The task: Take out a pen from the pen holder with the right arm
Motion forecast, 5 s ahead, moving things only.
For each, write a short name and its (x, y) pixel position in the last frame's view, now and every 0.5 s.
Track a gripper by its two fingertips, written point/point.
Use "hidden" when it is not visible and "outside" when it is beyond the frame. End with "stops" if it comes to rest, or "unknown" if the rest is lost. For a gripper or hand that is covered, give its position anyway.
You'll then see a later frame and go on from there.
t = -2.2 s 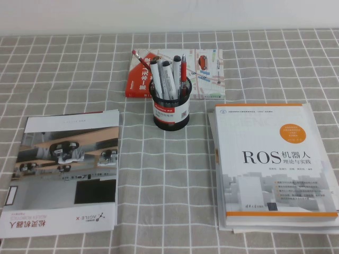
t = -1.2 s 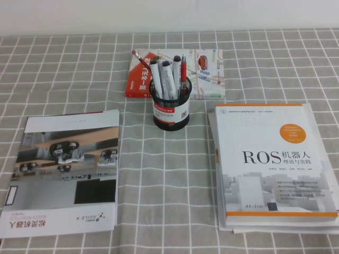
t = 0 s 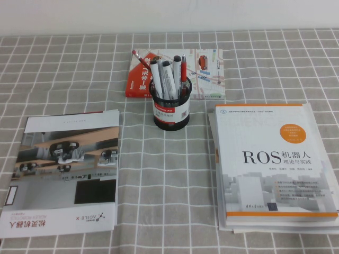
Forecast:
black robot gripper: outside outside outside outside (183, 126)/(206, 93) (159, 110)/(182, 76) (134, 85)/(155, 55) (127, 71)/(148, 45) (128, 69)/(149, 45) (133, 64)/(145, 50) (136, 58)/(140, 54)

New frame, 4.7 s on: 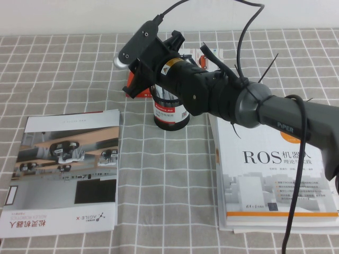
red pencil with eraser: hidden hidden hidden hidden hidden (143, 132) (171, 167) (185, 182) (190, 180) stops
black robot gripper: (136, 59)/(140, 54) (136, 58)/(139, 54) (134, 39)/(138, 35) (124, 42)/(129, 38) (114, 44)/(120, 41) (117, 76)/(124, 74) (155, 116)/(161, 115) (176, 135)/(183, 134) (183, 136)/(190, 135) (184, 127)/(196, 126) (181, 113)/(202, 113)

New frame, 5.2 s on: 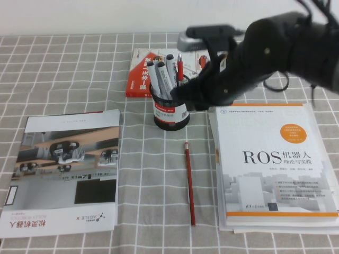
black robot gripper: (180, 107)/(204, 107) (248, 134)/(248, 106) (315, 198)/(298, 153) (337, 243)/(318, 195) outside outside outside outside outside outside outside

